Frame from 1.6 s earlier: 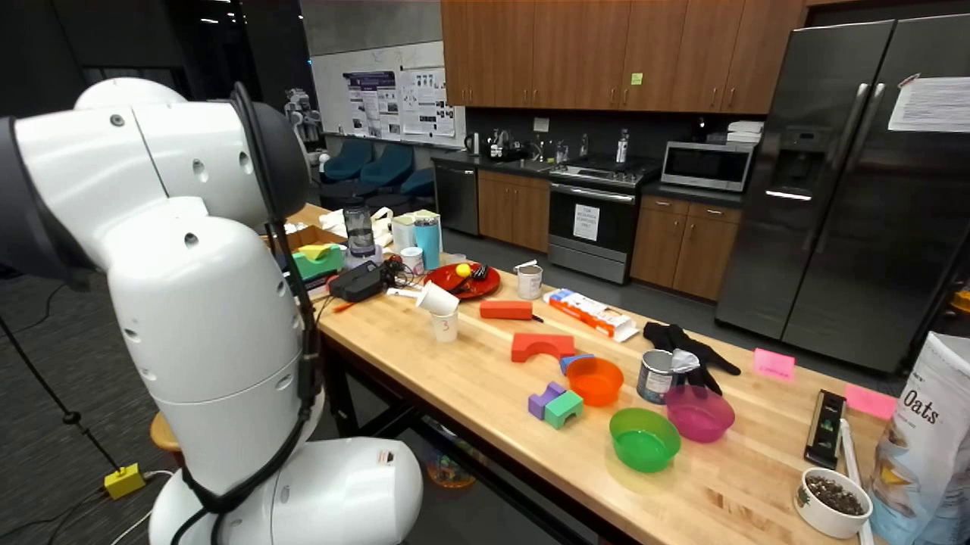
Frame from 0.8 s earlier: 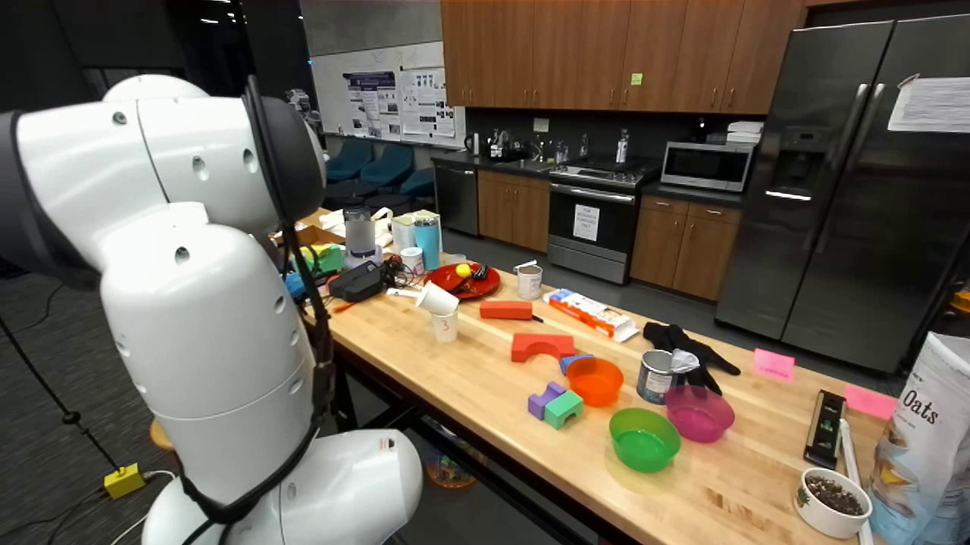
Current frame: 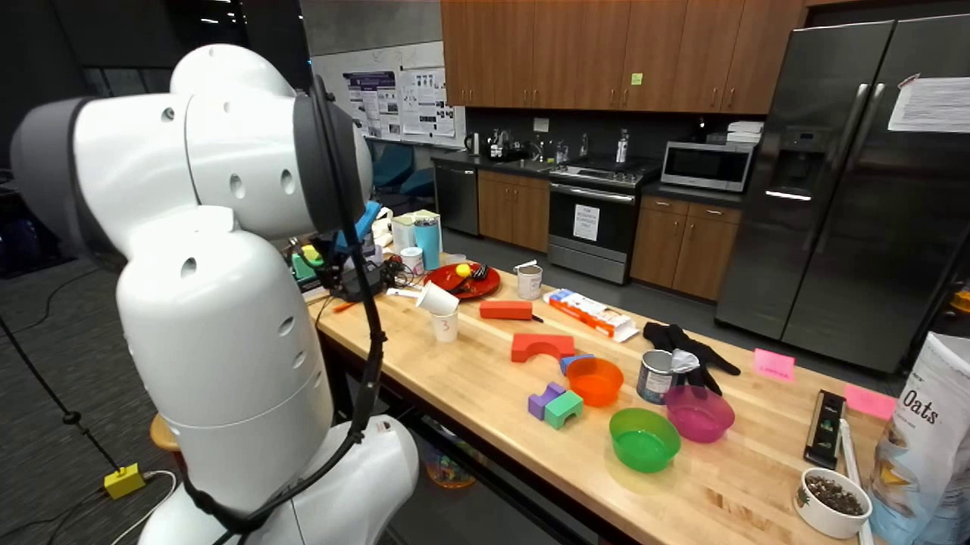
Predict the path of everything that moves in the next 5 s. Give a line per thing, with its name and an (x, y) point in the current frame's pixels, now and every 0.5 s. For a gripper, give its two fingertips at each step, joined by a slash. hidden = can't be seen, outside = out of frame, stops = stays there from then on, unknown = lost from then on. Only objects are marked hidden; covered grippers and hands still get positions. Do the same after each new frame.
gripper: (364, 265)/(348, 293) (417, 229)/(406, 253) (423, 227)/(414, 246) (419, 239)/(406, 255) (419, 249)/(399, 260) (410, 261)/(381, 263) (419, 267)/(387, 265) (429, 276)/(396, 274) (430, 281)/(396, 277) (437, 282)/(404, 279) (440, 285)/(407, 281)

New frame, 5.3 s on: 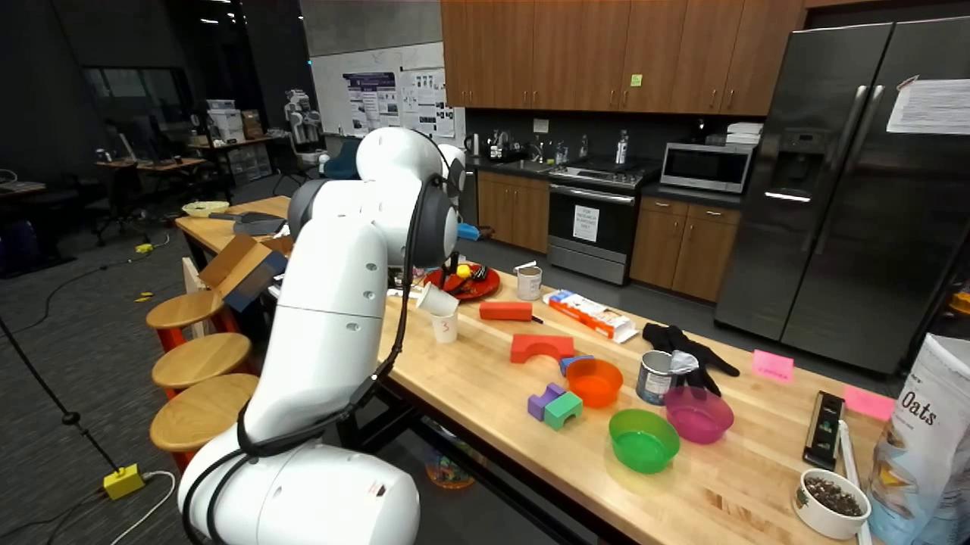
white paper cup: (436, 300) (430, 303) (429, 303) (429, 300) (428, 286) (420, 269) (401, 264) (383, 259) (375, 274) hidden hidden
gripper: (440, 288)/(408, 284) (431, 290)/(416, 288) (423, 289)/(423, 289) (424, 287)/(424, 287) (422, 272)/(421, 272) (419, 255)/(418, 255) (412, 256)/(411, 257) (392, 259)/(391, 259) (388, 276)/(387, 276) (382, 279)/(382, 279) (356, 272)/(356, 272)

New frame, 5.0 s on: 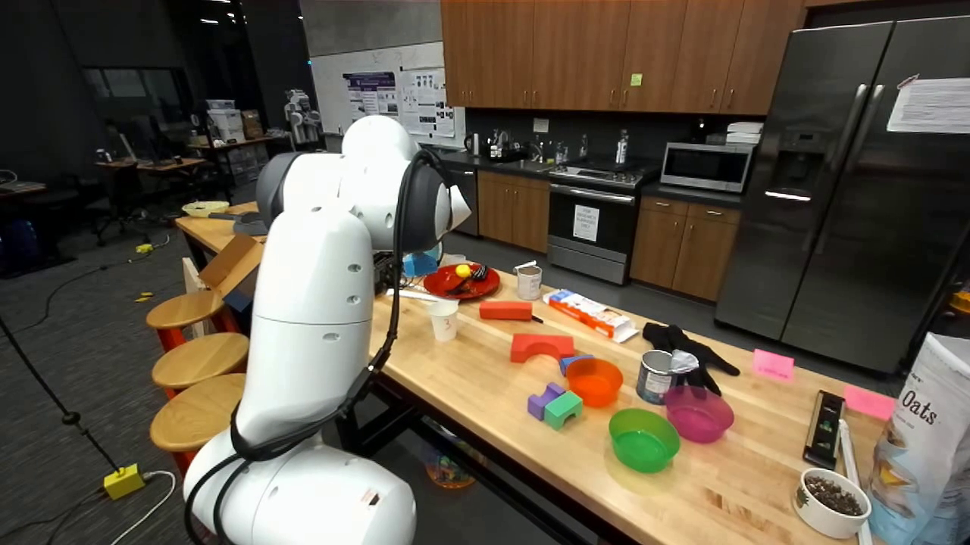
gripper: (356, 272)/(356, 272) (351, 268)/(350, 268) (351, 257)/(351, 257) (365, 259)/(364, 259) (354, 281)/(354, 281) (320, 294)/(319, 294) (310, 272)/(309, 271) (329, 265)/(328, 265) (326, 275)/(326, 275) (325, 276)/(324, 276) (334, 278)/(318, 273)

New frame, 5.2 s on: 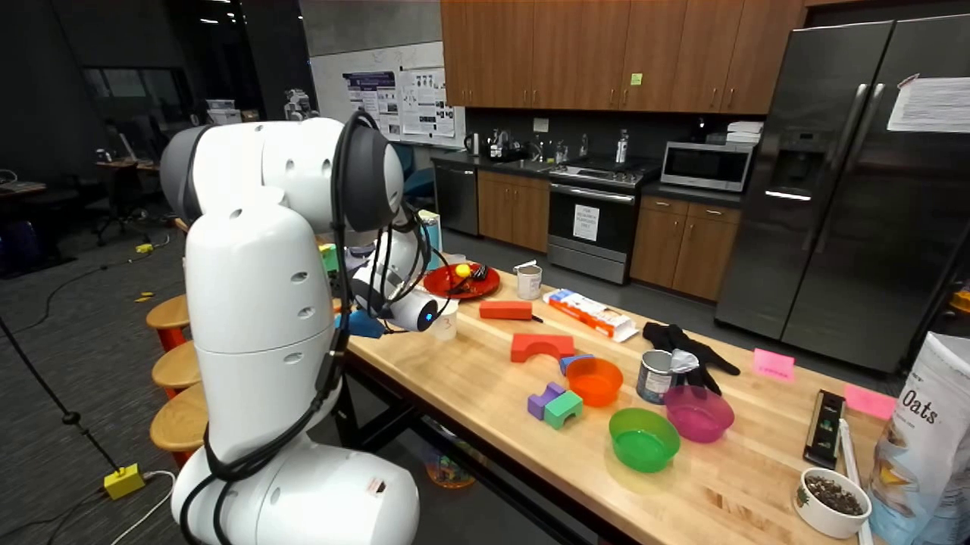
gripper: (338, 279)/(316, 273) (353, 283)/(322, 276) (348, 265)/(311, 263) (333, 296)/(295, 304) (336, 297)/(299, 314) (364, 278)/(327, 299) (423, 272)/(391, 290) (433, 277)/(403, 292) (422, 289)/(391, 299) (424, 300)/(391, 306) (430, 297)/(398, 301)

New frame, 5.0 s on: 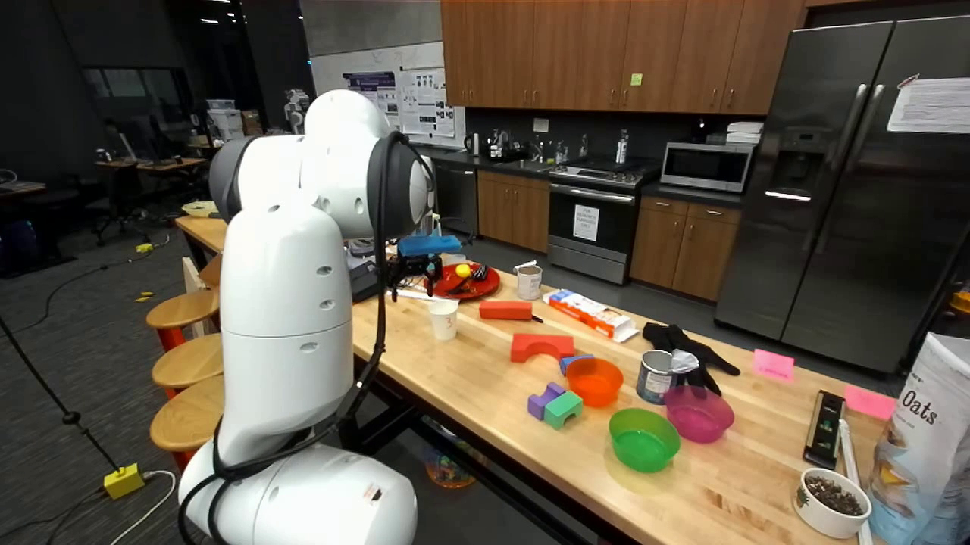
white paper cup: (444, 319) (444, 319) (444, 319) (435, 316) (431, 315) (424, 305) (396, 295) (376, 294) (365, 319) (344, 366) (328, 403)
gripper: (430, 297)/(398, 301) (436, 302)/(404, 305) (437, 307)/(408, 309) (434, 316)/(410, 316) (424, 319)/(416, 319) (414, 307)/(413, 307) (385, 297)/(385, 297) (365, 294)/(365, 294) (352, 319)/(351, 319) (342, 357)/(341, 356) (295, 433)/(295, 433)

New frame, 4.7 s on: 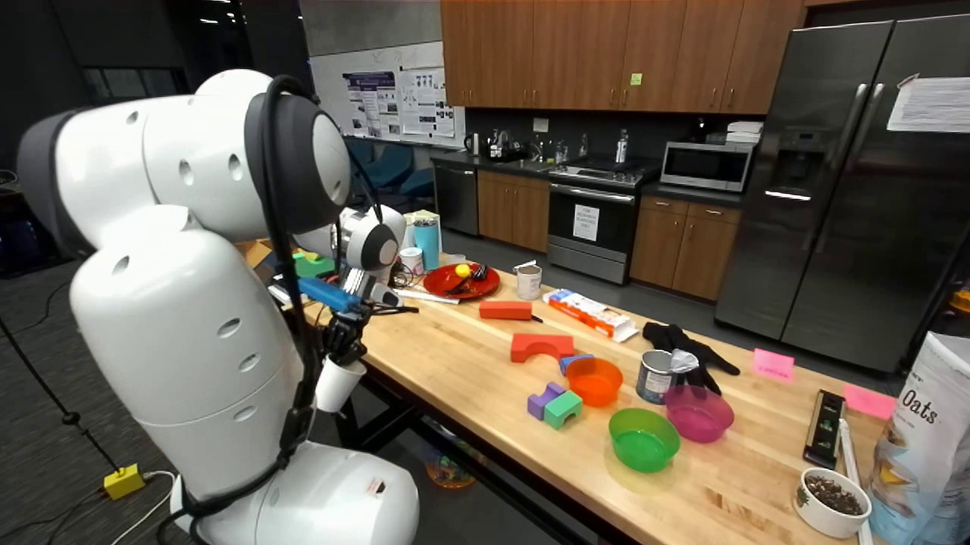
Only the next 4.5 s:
white paper cup: (336, 383) (324, 413) (312, 443) (298, 423) (283, 397) (295, 383) (342, 367) (396, 352) (419, 352) (437, 350)
gripper: (328, 381)/(327, 380) (285, 450)/(284, 450) (294, 450)/(294, 450) (300, 419)/(300, 419) (285, 401)/(285, 401) (294, 388)/(294, 388) (343, 370)/(343, 370) (397, 354)/(397, 354) (429, 360)/(428, 360) (428, 350)/(422, 355)

